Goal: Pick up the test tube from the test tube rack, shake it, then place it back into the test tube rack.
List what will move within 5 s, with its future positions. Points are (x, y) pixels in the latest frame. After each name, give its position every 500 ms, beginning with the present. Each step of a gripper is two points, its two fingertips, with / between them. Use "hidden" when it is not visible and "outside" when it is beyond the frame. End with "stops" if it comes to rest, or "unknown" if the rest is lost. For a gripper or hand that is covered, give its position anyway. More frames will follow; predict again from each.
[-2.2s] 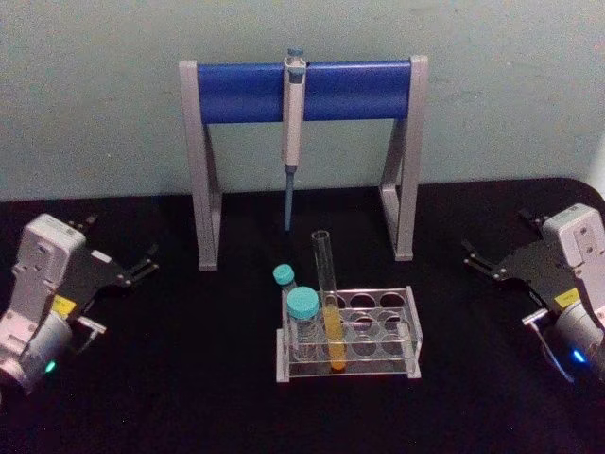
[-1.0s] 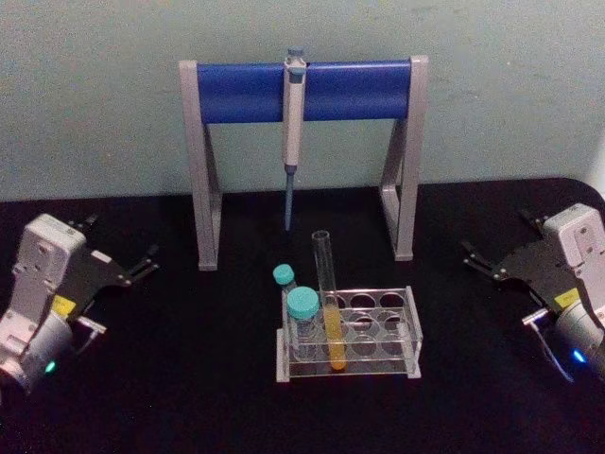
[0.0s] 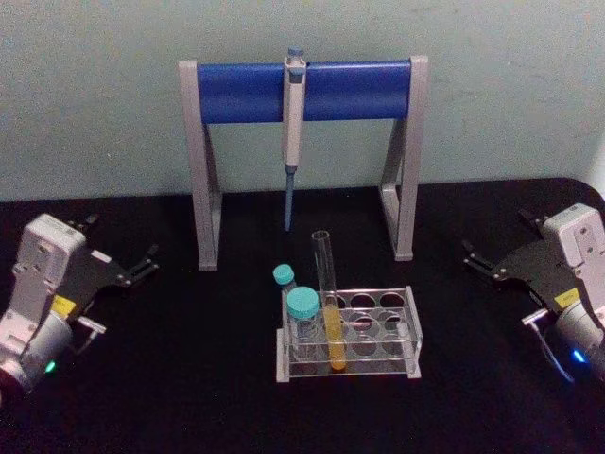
glass test tube with orange liquid: (329, 301) (329, 301) (329, 301) (329, 301) (329, 301) (329, 301) (329, 301) (328, 301) (327, 298) (328, 290) (331, 275)
robot's right gripper: (469, 242)/(523, 213) (468, 268)/(521, 233) (411, 294)/(456, 254) (347, 295)/(387, 255) (310, 287)/(349, 252) (303, 286)/(342, 252) (302, 287)/(341, 252) (310, 278)/(332, 259) (318, 273)/(327, 265) (319, 269)/(328, 261) (323, 248)/(332, 239)

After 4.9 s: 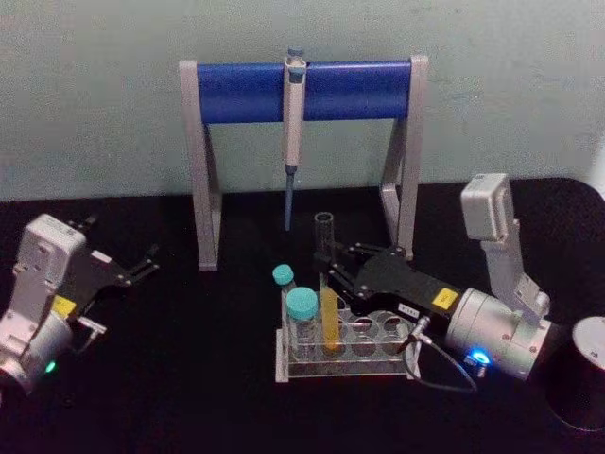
glass test tube with orange liquid: (328, 283) (342, 243) (356, 203) (374, 194) (376, 210) (345, 195) (377, 213) (363, 215) (366, 209) (375, 218) (356, 220)
robot's right gripper: (321, 253)/(330, 245) (335, 203)/(345, 193) (349, 155)/(359, 146) (381, 160)/(392, 152) (359, 196)/(370, 187) (342, 168)/(353, 160) (380, 172)/(390, 164) (348, 204)/(358, 195) (363, 176)/(374, 169) (393, 189)/(404, 181) (335, 195)/(346, 186)

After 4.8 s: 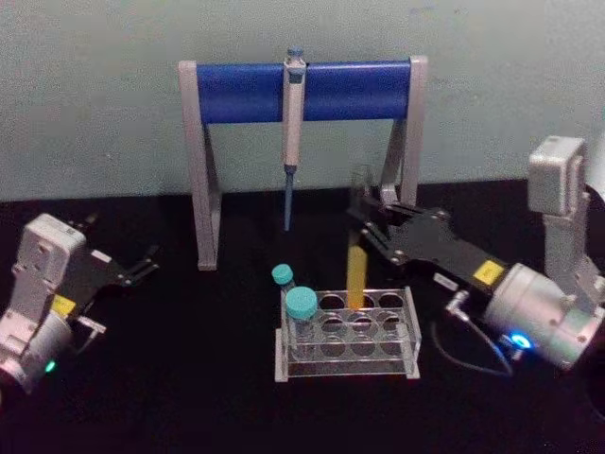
glass test tube with orange liquid: (358, 236) (352, 196) (364, 192) (354, 209) (345, 259) (344, 265) (344, 270) (341, 274) (337, 289) (333, 301) (334, 303)
robot's right gripper: (354, 210)/(364, 201) (347, 169)/(358, 161) (361, 164)/(372, 157) (351, 185)/(361, 175) (343, 235)/(351, 223) (337, 245)/(345, 233) (340, 250)/(348, 239) (339, 251)/(347, 240) (333, 266)/(341, 256) (328, 278)/(336, 268) (329, 284)/(337, 274)

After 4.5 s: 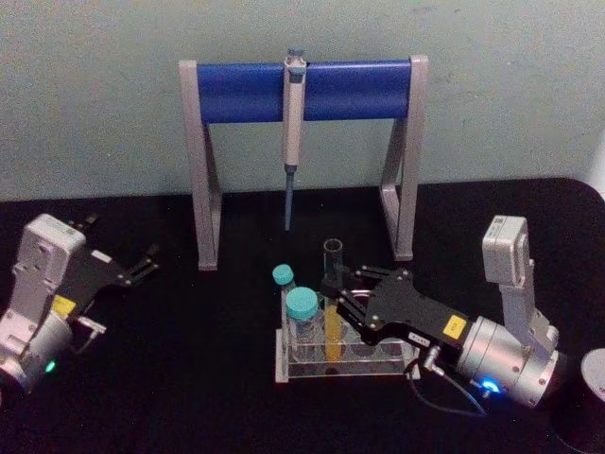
robot's right gripper: (328, 278)/(336, 268) (329, 284)/(337, 274) (330, 284)/(339, 274) (323, 291)/(341, 269) (316, 301)/(350, 259) (318, 267)/(355, 221) (416, 206)/(474, 178) (445, 279)/(504, 261) (441, 302)/(498, 284) stops

